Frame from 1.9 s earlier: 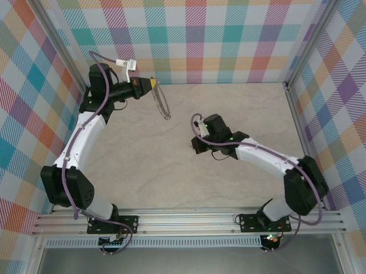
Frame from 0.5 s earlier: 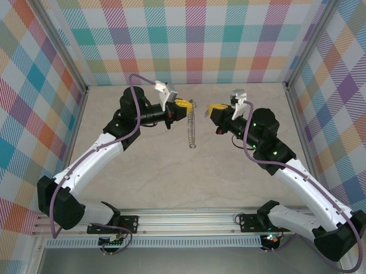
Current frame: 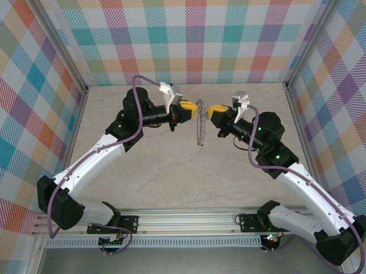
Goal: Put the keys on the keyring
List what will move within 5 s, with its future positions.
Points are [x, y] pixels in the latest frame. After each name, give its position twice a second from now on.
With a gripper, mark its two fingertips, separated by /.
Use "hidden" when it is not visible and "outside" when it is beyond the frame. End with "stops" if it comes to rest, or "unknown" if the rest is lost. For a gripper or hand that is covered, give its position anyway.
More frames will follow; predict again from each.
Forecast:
key with lilac tag: [206, 114] [205, 114] [206, 113] [206, 112] [204, 113] [203, 113] [203, 111] [204, 112] [203, 126] [213, 141] [233, 133]
robot's left gripper: [197, 108]/[197, 108] [199, 108]/[199, 108] [200, 108]/[200, 108] [200, 107]/[200, 107] [200, 107]/[200, 107] [200, 108]/[200, 108] [200, 107]/[200, 107] [200, 107]/[200, 107] [199, 107]/[199, 107] [197, 102]/[197, 102] [190, 108]/[190, 109]
robot's right gripper: [210, 108]/[210, 108] [206, 108]/[206, 108] [206, 108]/[206, 108] [210, 107]/[210, 107] [206, 109]/[206, 109] [204, 106]/[204, 105] [207, 103]/[207, 103] [208, 104]/[208, 104] [206, 105]/[206, 105] [208, 109]/[208, 109] [218, 113]/[228, 114]

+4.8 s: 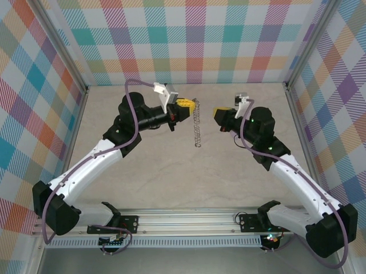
large metal keyring with small rings: [196, 122] [194, 125] [191, 128] stops
key with lilac tag: [233, 134] [233, 133] [233, 133] [231, 133] [228, 134] [223, 133] [223, 133] [223, 133] [225, 145] [223, 155] [221, 161]
robot's left gripper: [195, 105]/[195, 105] [187, 109]/[187, 109] [188, 110]/[189, 111] stops
robot's right gripper: [215, 109]/[216, 109] [229, 115]/[241, 122] [230, 124]/[238, 130] [231, 127]/[237, 132] [232, 131]/[232, 131] [225, 144]/[225, 144] [219, 129]/[227, 133] [215, 122]/[221, 125] [220, 138]/[226, 141] [213, 150]/[220, 155] [219, 156]/[230, 162]

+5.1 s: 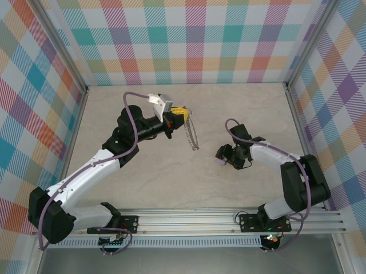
large metal keyring with small rings: [190, 128] [190, 130] [189, 131] [190, 130] [190, 131] [189, 132] [190, 132] [190, 132] [192, 132] [197, 131] [198, 132]
key with lilac tag: [221, 161] [210, 154] [209, 154] [209, 154] [209, 154] [209, 153] [212, 145] [215, 137] [217, 128] [215, 118] [209, 118]
robot's left gripper: [188, 112]/[188, 112] [188, 112]/[188, 112] [188, 114]/[188, 114] [187, 114]/[187, 115] [187, 115]/[187, 115] [187, 115]/[187, 115] [187, 115]/[187, 115] [187, 116]/[188, 116] [191, 114]/[191, 114] [197, 115]/[197, 115] [198, 114]/[198, 115]
robot's right gripper: [219, 158]/[229, 164] [208, 151]/[217, 156] [214, 154]/[221, 157] [212, 152]/[217, 155] [210, 153]/[214, 155] [211, 154]/[213, 155] [213, 154]/[213, 154] [218, 143]/[218, 143] [219, 122]/[220, 122] [219, 113]/[219, 113] [216, 112]/[216, 112]

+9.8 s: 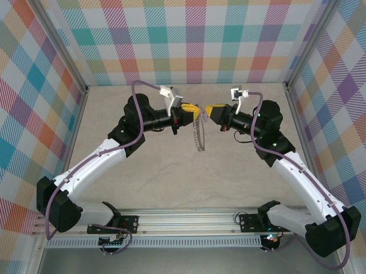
robot's right gripper: [206, 108]/[207, 108] [207, 108]/[208, 108] [208, 111]/[208, 111] [207, 113]/[208, 112] [212, 106]/[215, 103] [207, 103]/[208, 101] [205, 102]/[206, 101] [205, 103]/[205, 102] [205, 105]/[205, 103] [204, 109]/[204, 107] [203, 107]/[203, 106]

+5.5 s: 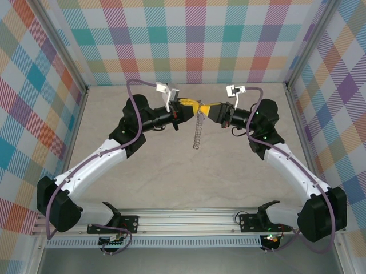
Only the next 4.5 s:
large metal keyring with small rings: [198, 125] [199, 129] [199, 132] [198, 133] [198, 131] [197, 130] [199, 131] [200, 130] [201, 126] [202, 120]
key with lilac tag: [201, 116] [203, 121] [204, 124] [203, 125] [203, 125] [202, 124] [203, 124] [205, 122] [205, 118] [204, 113]
robot's left gripper: [198, 104]/[198, 105] [184, 95]/[191, 103] [193, 107]/[196, 113] [196, 111]/[198, 115] [198, 112]/[199, 114] [199, 114]/[200, 116] [200, 115]/[200, 115] [202, 115]/[202, 115] [201, 108]/[201, 108] [202, 104]/[202, 104]
robot's right gripper: [202, 107]/[202, 107] [205, 113]/[205, 113] [203, 117]/[203, 116] [203, 117]/[203, 117] [203, 116]/[203, 116] [203, 115]/[203, 115] [203, 115]/[203, 115] [219, 110]/[221, 109] [217, 108]/[219, 107] [206, 110]/[207, 109]

